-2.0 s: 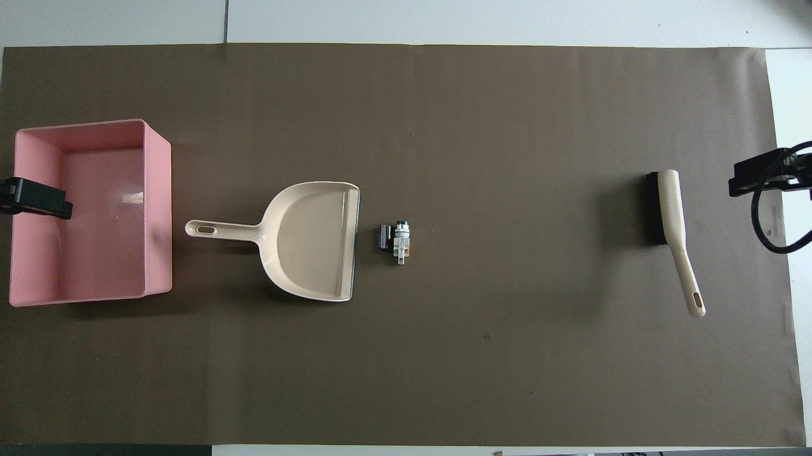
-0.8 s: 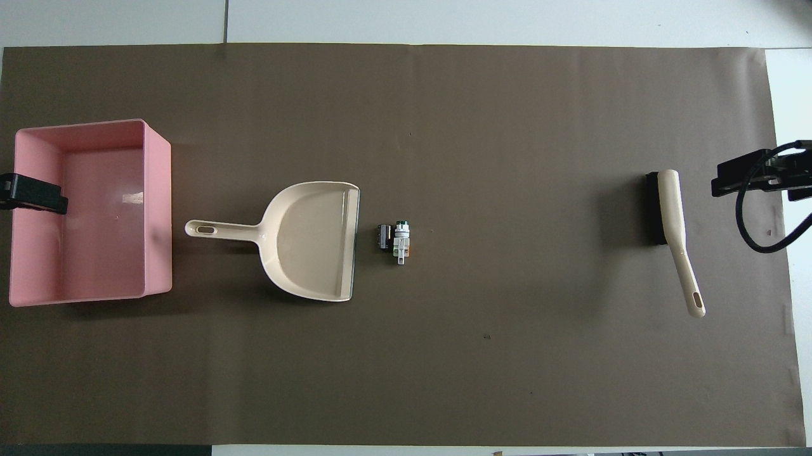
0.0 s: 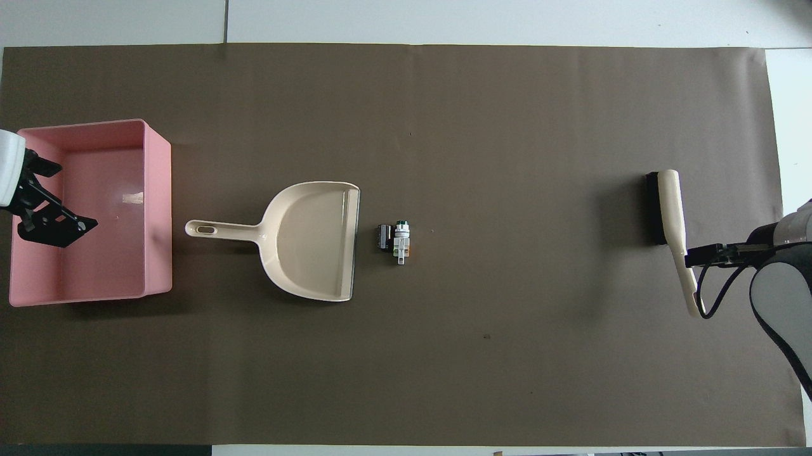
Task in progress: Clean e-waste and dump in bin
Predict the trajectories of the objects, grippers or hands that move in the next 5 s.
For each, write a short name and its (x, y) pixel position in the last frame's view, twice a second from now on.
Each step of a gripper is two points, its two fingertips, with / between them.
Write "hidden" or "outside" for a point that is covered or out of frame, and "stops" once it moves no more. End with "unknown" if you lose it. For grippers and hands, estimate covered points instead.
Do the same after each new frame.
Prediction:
beige dustpan: (292, 239) (292, 239) (292, 239) (292, 239) (292, 239) (287, 225) (275, 226) (276, 225) (296, 227) (304, 228) (306, 230)
beige hand brush with black bristles: (674, 236) (674, 236) (674, 236) (674, 236) (675, 235) (661, 213) (581, 227) (490, 255) (445, 270) (393, 273) (348, 270)
small dark capacitor: (384, 237) (384, 237) (384, 237) (384, 237) (384, 237) (384, 237) (384, 237) (384, 237) (384, 237) (352, 233) (303, 224)
white push-button switch: (401, 242) (401, 242) (401, 242) (401, 242) (401, 242) (401, 242) (401, 242) (401, 242) (401, 242) (371, 240) (328, 238)
robot's left gripper: (87, 223)/(55, 170) (144, 238)/(139, 182) (194, 245)/(193, 196) (222, 244)/(220, 199) (231, 249)/(228, 206) (230, 235)/(229, 217) (218, 236)/(217, 219) (215, 230)/(216, 213) (237, 224)/(239, 208) (243, 229)/(245, 212) (244, 232)/(246, 216)
robot's right gripper: (738, 261)/(688, 261) (722, 269)/(674, 270) (709, 271)/(663, 272) (698, 271)/(667, 272) (687, 272)/(675, 272) (682, 249)/(668, 249) (594, 265)/(579, 265) (484, 295)/(470, 295) (458, 308)/(444, 308) (395, 305)/(382, 305) (340, 303)/(328, 301)

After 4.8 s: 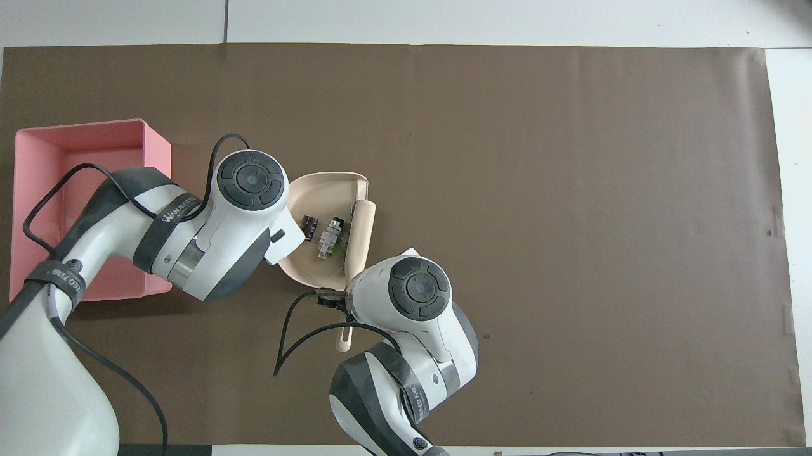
beige dustpan: (306, 229) (307, 230) (301, 229) (241, 213) (140, 210) (57, 211) (21, 218) (6, 212) hidden hidden hidden
beige hand brush with black bristles: (355, 269) (348, 270) (422, 261) (585, 226) (633, 226) (662, 228) stops
small dark capacitor: (308, 228) (298, 220) (291, 221) (233, 206) (136, 200) (51, 199) (23, 210) (78, 228) (120, 236) stops
white push-button switch: (331, 237) (326, 238) (323, 236) (266, 221) (167, 218) (82, 221) (47, 230) (93, 247) (134, 257) stops
robot's left gripper: (243, 231)/(245, 215) (248, 233)/(249, 216) (243, 234)/(244, 218) (174, 219)/(175, 202) (56, 209)/(57, 190) outside outside outside outside outside outside
robot's right gripper: (354, 305)/(341, 303) (343, 308)/(330, 306) (420, 303)/(405, 300) (596, 269)/(580, 267) (680, 254)/(667, 254) (676, 264)/(664, 265) (676, 267)/(663, 268) (674, 267)/(661, 267) (701, 254)/(653, 256) (742, 210)/(678, 201) (810, 183)/(737, 169)

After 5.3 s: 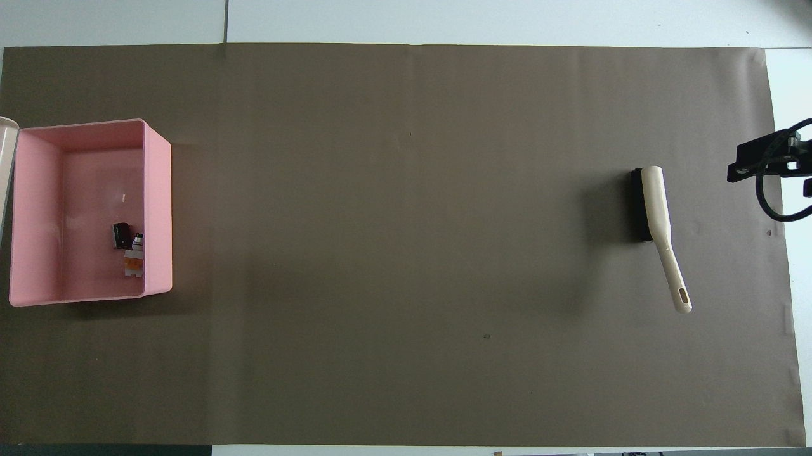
beige dustpan: hidden (8, 189) (94, 204) (230, 229) (290, 242) (312, 250) (311, 253) (303, 252) stops
robot's left gripper: outside outside outside/(3, 168) (174, 224)/(179, 205) (237, 239)/(239, 222) (257, 254)/(259, 238) (254, 254)/(255, 237) (208, 268)/(195, 223) (152, 263)/(109, 231) (128, 223)/(72, 207) (61, 210)/outside
robot's right gripper: (807, 187)/(735, 174) outside/(738, 180) (799, 193)/(723, 185) (798, 192)/(722, 184) (796, 194)/(721, 186) (795, 194)/(720, 186) (794, 196)/(720, 188) stops

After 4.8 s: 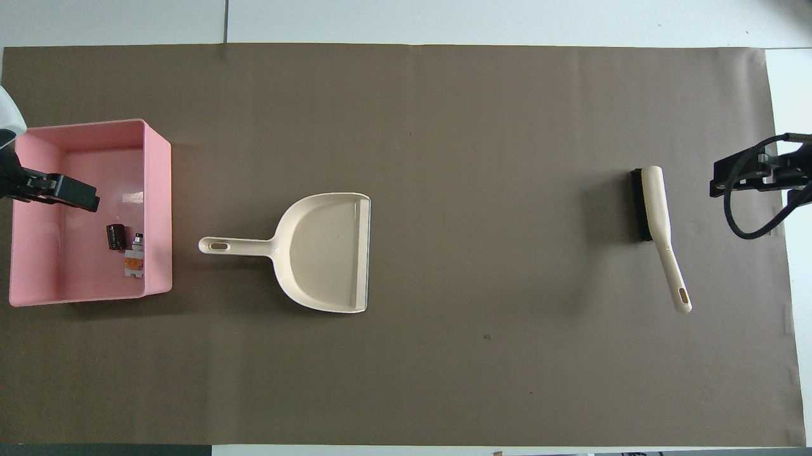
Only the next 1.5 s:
robot's left gripper: (86, 203)/(23, 195) (28, 233)/outside (39, 217)/outside (45, 217)/outside

